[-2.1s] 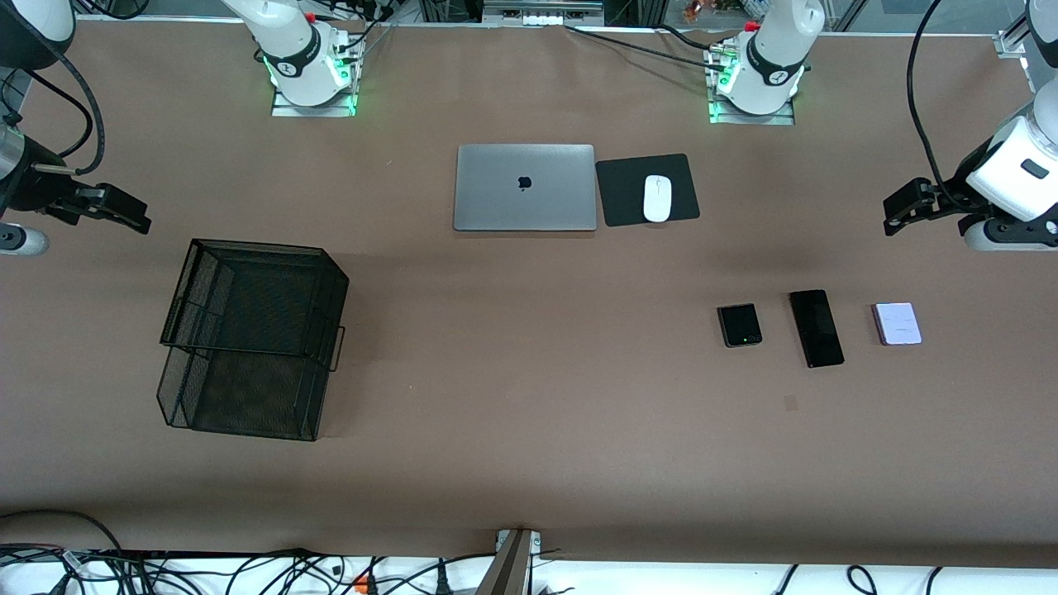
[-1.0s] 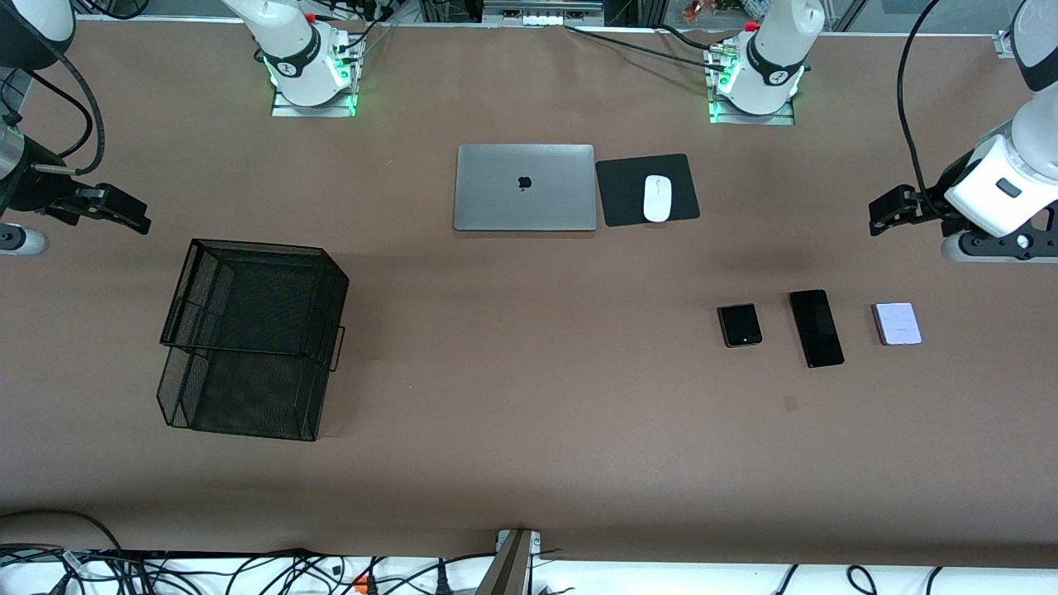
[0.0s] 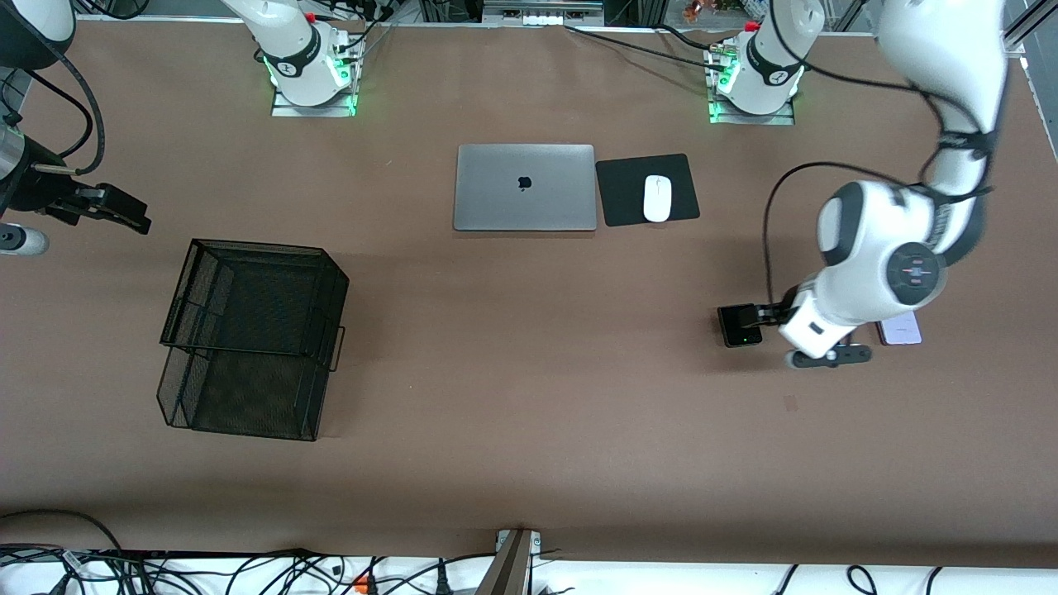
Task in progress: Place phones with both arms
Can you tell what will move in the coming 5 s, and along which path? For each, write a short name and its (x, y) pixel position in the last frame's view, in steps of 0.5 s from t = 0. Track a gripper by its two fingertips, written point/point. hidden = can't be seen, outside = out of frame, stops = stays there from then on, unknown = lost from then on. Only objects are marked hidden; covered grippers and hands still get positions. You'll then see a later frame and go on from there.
small square black phone: (739, 326) (739, 326) (739, 326) hidden hidden hidden hidden (529, 297) stops
robot's left gripper: (746, 322)/(792, 317) (720, 327)/(762, 323) (717, 326)/(757, 322) (720, 328)/(754, 324) (665, 317)/(703, 319) (524, 294)/(560, 298) (514, 298)/(556, 301) (640, 310)/(691, 315) (785, 289)/(845, 297) (892, 285)/(951, 283) (834, 320)/(882, 317)
robot's right gripper: (80, 220)/(144, 228) (80, 220)/(144, 228) (80, 220)/(144, 228) (80, 220)/(144, 228) (82, 220)/(147, 228) (83, 220)/(148, 228) (86, 220)/(150, 228) (186, 229)/(247, 236) (421, 218)/(476, 229) (511, 253)/(558, 261) (514, 288)/(557, 293)

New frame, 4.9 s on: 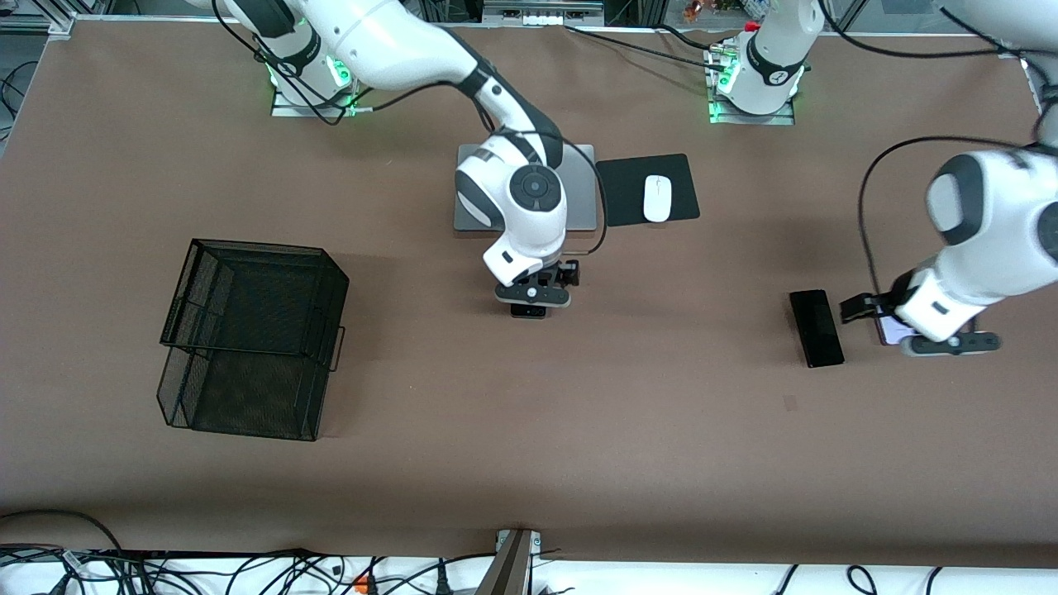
small square black phone: (529, 297) (529, 297) (529, 297) (529, 297) hidden (235, 279) (225, 290) (218, 299) stops
long black smartphone: (815, 327) (815, 327) (815, 327) (815, 327) (787, 323) (696, 309) (575, 289) (534, 291) stops
robot's left gripper: (846, 318)/(896, 315) (803, 324)/(846, 321) (797, 341)/(838, 338) (800, 341)/(836, 338) (796, 340)/(830, 337) (709, 329)/(747, 328) (550, 297)/(586, 301) (517, 296)/(560, 297) (662, 318)/(711, 308) (840, 332)/(889, 322) (893, 329)/(938, 321)
robot's right gripper: (515, 284)/(559, 288) (508, 296)/(549, 301) (511, 297)/(545, 301) (508, 297)/(544, 302) (422, 278)/(466, 286) (252, 280)/(298, 284) (207, 289)/(248, 290) (190, 297)/(235, 301) (170, 296)/(225, 300) (306, 270)/(363, 275) (478, 252)/(530, 247)

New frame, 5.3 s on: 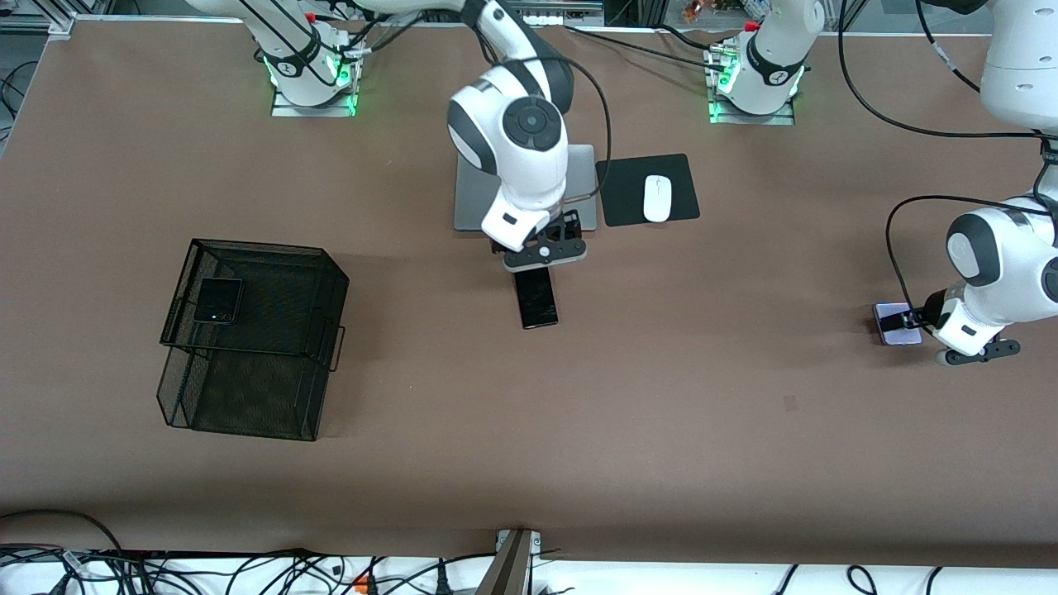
long black smartphone: (534, 291) (534, 291) (534, 291) (534, 289) (533, 286) (470, 292) (340, 301) (275, 300) stops
lavender folded phone: (896, 324) (896, 324) (896, 324) (889, 327) (874, 335) (790, 334) (623, 309) (531, 284) (522, 280) stops
robot's left gripper: (884, 327)/(926, 319) (876, 327)/(917, 322) (874, 328)/(916, 326) (876, 328)/(912, 327) (882, 332)/(921, 334) (767, 335)/(803, 346) (600, 318)/(635, 322) (504, 279)/(543, 284) (584, 297)/(631, 299) (796, 313)/(855, 314) (917, 244)/(985, 243)
robot's right gripper: (511, 257)/(558, 250) (510, 288)/(552, 279) (514, 293)/(554, 282) (516, 295)/(552, 286) (521, 290)/(554, 282) (466, 283)/(508, 279) (294, 298)/(339, 304) (258, 291)/(298, 299) (254, 289)/(302, 299) (243, 284)/(298, 293) (362, 266)/(414, 283)

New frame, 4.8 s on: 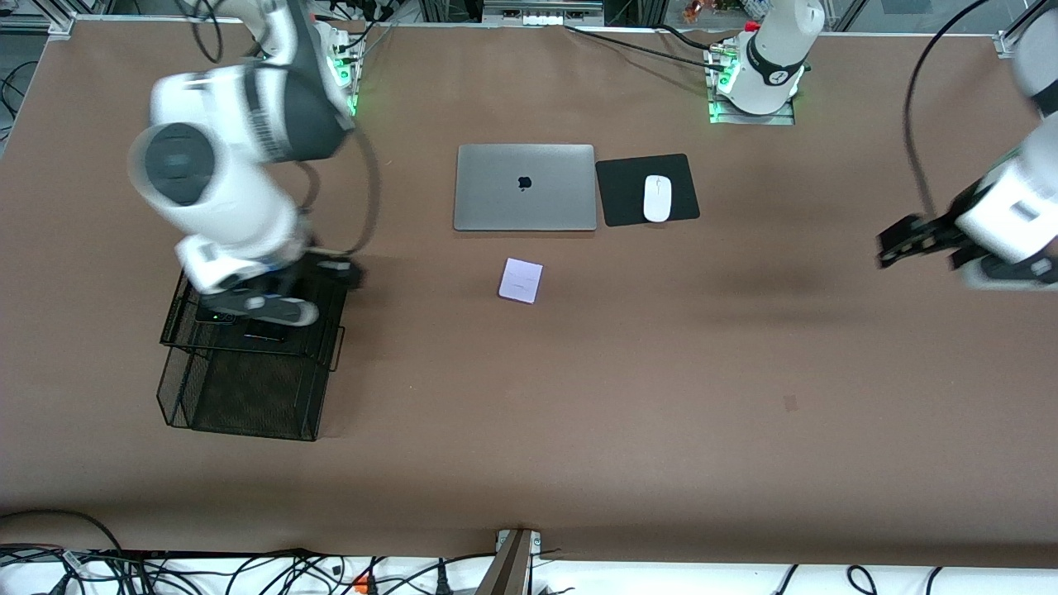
lavender folded phone: (521, 279) (521, 279) (521, 279) (521, 279) (521, 279) (521, 279) (520, 279) (502, 285) (339, 338) (308, 358) (277, 378)
robot's left gripper: (886, 260)/(952, 261) (906, 229)/(973, 232) (892, 227)/(958, 232) (873, 225)/(940, 233) (810, 245)/(868, 258) (791, 226)/(851, 245) (879, 196)/(951, 207) (863, 201)/(930, 216) (843, 224)/(906, 236) (854, 241)/(920, 250) (879, 269)/(948, 274)
robot's right gripper: (299, 273)/(354, 286) (466, 263)/(512, 285) (512, 269)/(552, 288) (503, 277)/(542, 294) (501, 277)/(540, 292) (500, 278)/(538, 292) (505, 280)/(538, 293) (482, 280)/(520, 295) (308, 334)/(353, 345) (208, 386)/(255, 382) (213, 402)/(257, 396)

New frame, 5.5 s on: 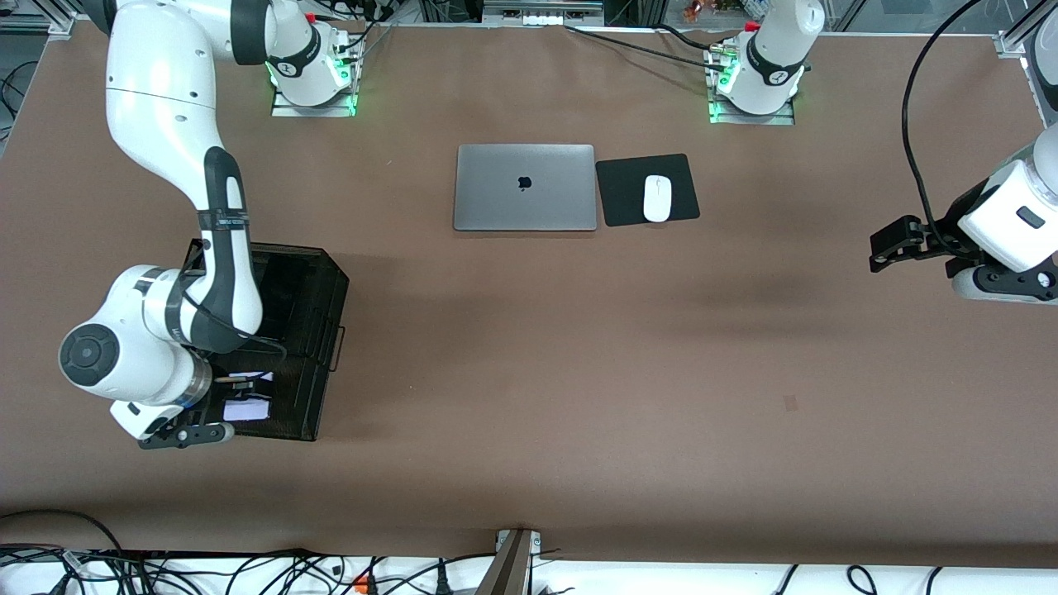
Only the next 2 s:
robot's left gripper: (874, 265)/(944, 270) (869, 257)/(940, 262) (877, 220)/(948, 228) (877, 217)/(947, 224) (873, 215)/(942, 219)
robot's right gripper: (215, 400)/(264, 396) (165, 366)/(219, 362) (118, 292)/(179, 288) (101, 237)/(166, 236) (74, 225)/(139, 227)

